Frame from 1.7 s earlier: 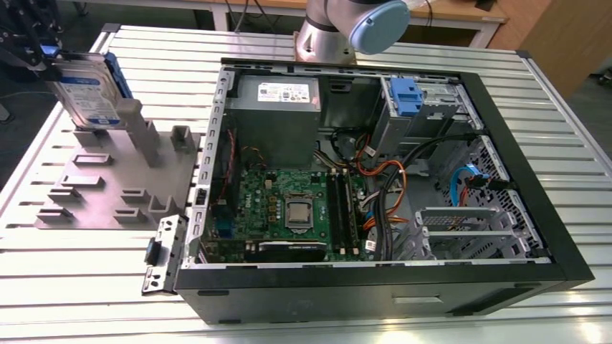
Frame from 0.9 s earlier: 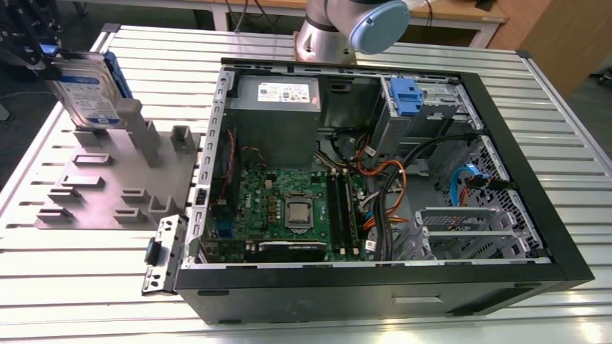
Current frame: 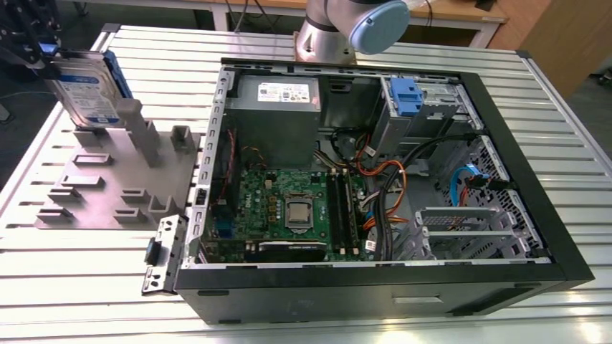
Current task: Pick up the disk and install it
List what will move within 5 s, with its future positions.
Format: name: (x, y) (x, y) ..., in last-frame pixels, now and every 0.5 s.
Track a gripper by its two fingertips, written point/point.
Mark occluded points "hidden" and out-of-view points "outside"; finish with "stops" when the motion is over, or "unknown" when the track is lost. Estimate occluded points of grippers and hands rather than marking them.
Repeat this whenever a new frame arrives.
hard disk in blue caddy: (91, 90) (91, 89) (91, 89) (90, 88) (89, 86) (88, 83) (87, 81) (85, 79) stops
gripper: (65, 67)/(57, 79) (65, 67)/(57, 79) (65, 67)/(57, 79) (64, 66)/(56, 77) (62, 63)/(54, 75) (61, 60)/(52, 72) (59, 57)/(50, 69) (57, 55)/(49, 67) stops

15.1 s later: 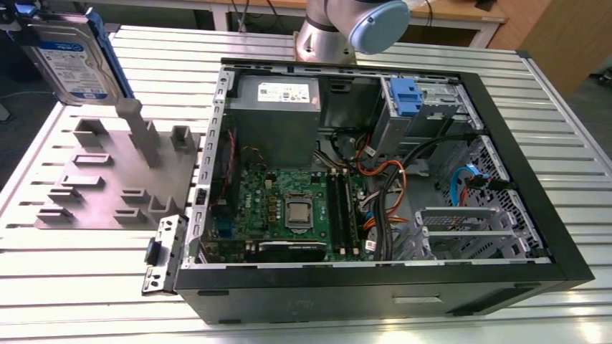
hard disk in blue caddy: (77, 60) (76, 57) (74, 55) (73, 53) (73, 52) (72, 51) (71, 49) (69, 47) (68, 45) (66, 42) (65, 39)
gripper: (47, 34)/(37, 46) (44, 30)/(34, 42) (42, 27)/(32, 38) (40, 24)/(30, 36) (40, 24)/(30, 35) (39, 21)/(28, 33) (38, 20)/(28, 32) (37, 18)/(26, 29) (35, 15)/(24, 27) (33, 12)/(22, 24) (31, 8)/(20, 20)

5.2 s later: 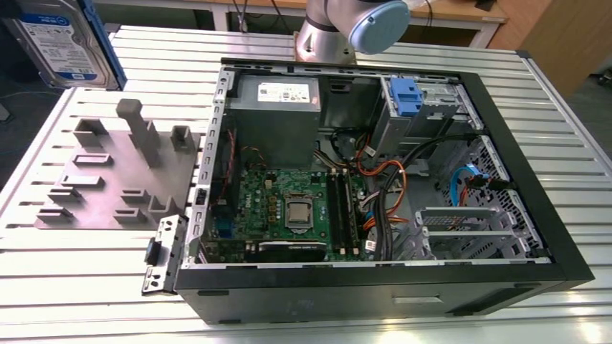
gripper: (30, 8)/(19, 19) (30, 7)/(19, 19) (30, 7)/(19, 18) (29, 5)/(18, 17) (28, 4)/(17, 15) (27, 2)/(16, 14) (26, 1)/(15, 12) (26, 0)/(15, 12) stops

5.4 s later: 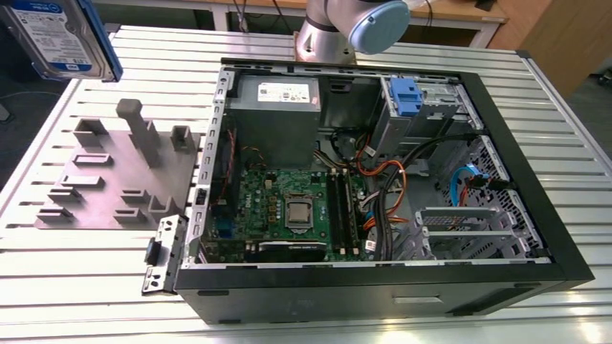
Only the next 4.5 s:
hard disk in blue caddy: (57, 27) (56, 25) (55, 23) (55, 22) (54, 20) (51, 16) (50, 12) (48, 9) (46, 5) (44, 2)
gripper: outside/(10, 5) outside/(7, 0) outside outside outside outside outside outside outside outside

